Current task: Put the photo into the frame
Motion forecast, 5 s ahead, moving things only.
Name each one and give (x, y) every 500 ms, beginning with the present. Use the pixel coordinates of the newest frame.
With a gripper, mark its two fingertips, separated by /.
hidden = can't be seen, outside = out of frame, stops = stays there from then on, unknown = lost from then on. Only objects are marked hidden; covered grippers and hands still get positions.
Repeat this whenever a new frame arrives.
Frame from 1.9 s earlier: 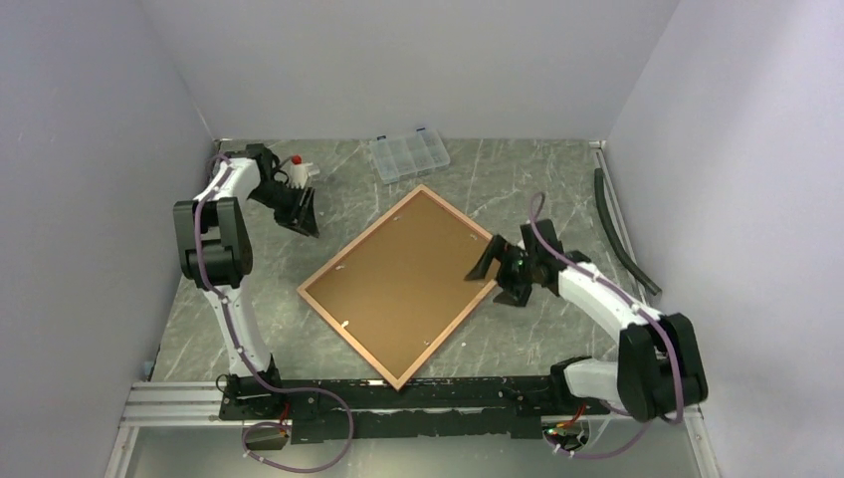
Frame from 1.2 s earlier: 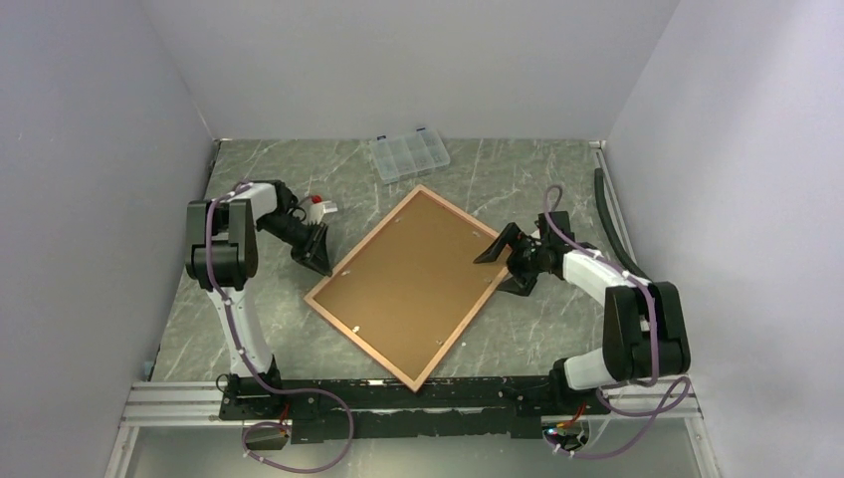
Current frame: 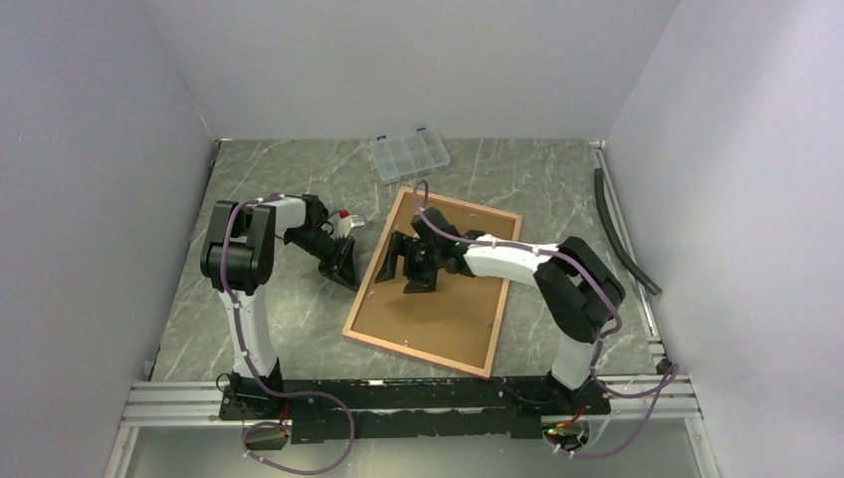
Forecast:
robot's left gripper: (357, 288)/(358, 288) (348, 281)/(353, 279) (353, 291)/(357, 291) (355, 294)/(358, 293) (355, 294)/(358, 294) (355, 295)/(358, 295) (355, 295)/(358, 295) (345, 275)/(349, 274) (366, 247)/(374, 246) (379, 245)/(381, 245) (379, 245)/(380, 245)
robot's right gripper: (377, 279)/(404, 289) (358, 273)/(381, 289) (358, 279)/(378, 299) (356, 278)/(374, 298) (354, 275)/(372, 294) (352, 275)/(370, 293) (352, 275)/(371, 292) (356, 253)/(378, 272) (403, 213)/(426, 228) (394, 213)/(414, 224) (380, 217)/(398, 228)

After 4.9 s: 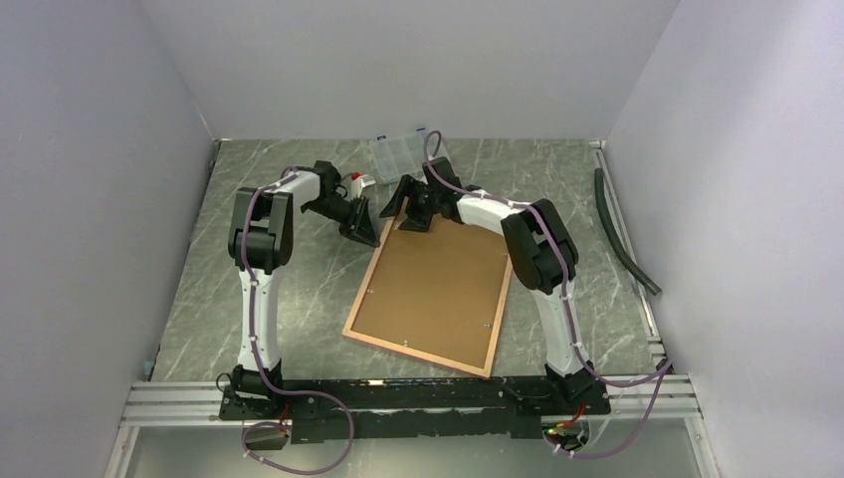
pink picture frame with photo: (438, 277) (438, 277) (438, 277) (438, 277) (438, 277) (441, 276) (435, 275) (420, 276) (410, 277) (410, 277) (411, 286)
robot's left gripper: (379, 245)/(380, 245) (379, 245)/(380, 245) (379, 245)/(380, 245) (378, 246)/(379, 245) (356, 264)/(361, 265) (358, 287)/(362, 290) (363, 319)/(365, 323) (369, 336)/(371, 340) (353, 257)/(356, 261) (308, 216)/(313, 215) (321, 242)/(324, 242)
robot's right gripper: (381, 216)/(399, 228) (379, 217)/(396, 228) (378, 216)/(394, 228) (375, 213)/(394, 226) (470, 193)/(496, 214) (498, 233)/(523, 256) (466, 218)/(492, 236) (411, 203)/(438, 215) (452, 197)/(482, 213) (463, 283)/(492, 303) (459, 290)/(486, 312)

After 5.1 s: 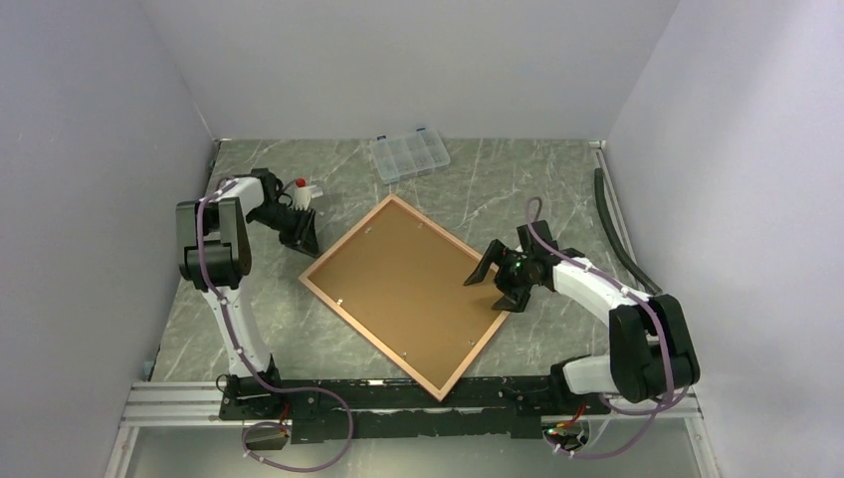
robot's left gripper: (318, 255)/(321, 255) (313, 246)/(318, 247) (329, 247)/(333, 247) (323, 275)/(326, 275) (317, 263)/(323, 263) (330, 264)/(333, 263) stops
robot's right gripper: (466, 283)/(493, 305) (479, 300)/(508, 322) (479, 297)/(507, 320) (486, 263)/(513, 285) (470, 221)/(498, 241) (367, 230)/(395, 244) (340, 238)/(365, 252) (328, 238)/(351, 251) stops

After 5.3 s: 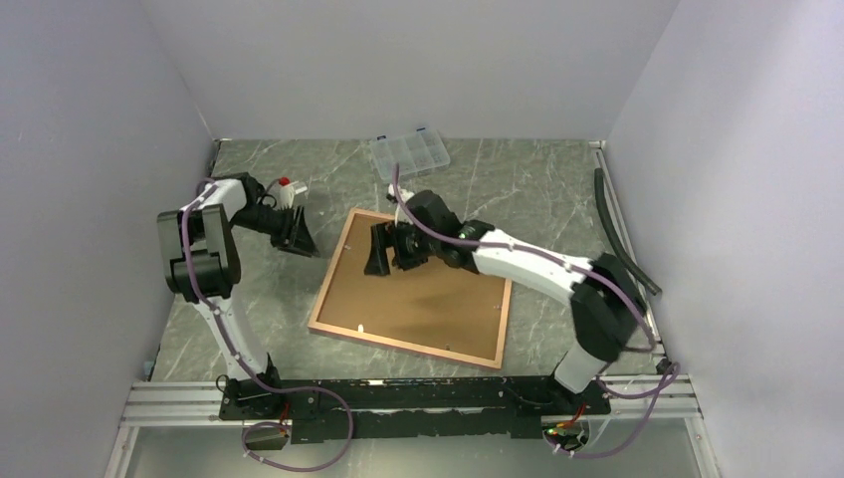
pink picture frame with photo: (419, 285) (419, 285) (419, 285) (419, 285) (418, 284) (410, 271) (406, 265) (402, 259) (399, 257) (395, 256) (392, 234)
robot's left gripper: (313, 254)/(320, 253) (296, 241)/(314, 247) (297, 264)/(317, 277) (300, 273)/(316, 299) (311, 287)/(313, 326) (322, 278)/(317, 315) (343, 264)/(336, 283) (346, 259)/(344, 266) (341, 252)/(340, 260) (339, 250)/(339, 259) (337, 209)/(342, 253)
robot's right gripper: (365, 272)/(391, 264) (394, 353)/(413, 332) (398, 352)/(414, 332) (404, 350)/(413, 339) (402, 346)/(407, 339) (384, 312)/(389, 307) (377, 298)/(382, 293) (379, 296)/(396, 279) (391, 310)/(410, 273) (407, 280)/(415, 263) (408, 256)/(415, 243)

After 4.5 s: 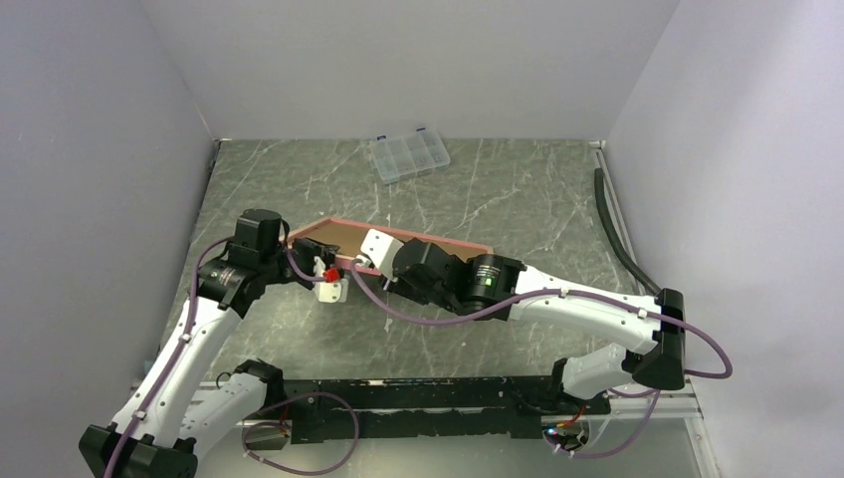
pink picture frame with photo: (394, 256) (395, 231) (426, 203) (455, 220) (439, 250) (423, 260) (406, 267) (399, 275) stops
robot's left gripper: (339, 250)/(338, 258) (335, 207)/(342, 251) (282, 152)/(308, 186) (286, 181)/(310, 204) (290, 199)/(313, 219) (289, 216)/(312, 235) (290, 219)/(313, 237) (290, 219)/(313, 237) (290, 226)/(313, 240) (279, 243)/(306, 246) (275, 240)/(303, 242)
robot's right gripper: (407, 278)/(414, 264) (408, 251)/(415, 239) (434, 179)/(443, 175) (486, 202)/(493, 204) (488, 255)/(495, 259) (473, 273)/(480, 277) (459, 282)/(466, 285) (453, 296)/(466, 301) (470, 272)/(501, 278) (533, 233)/(569, 247) (569, 239)/(601, 260)

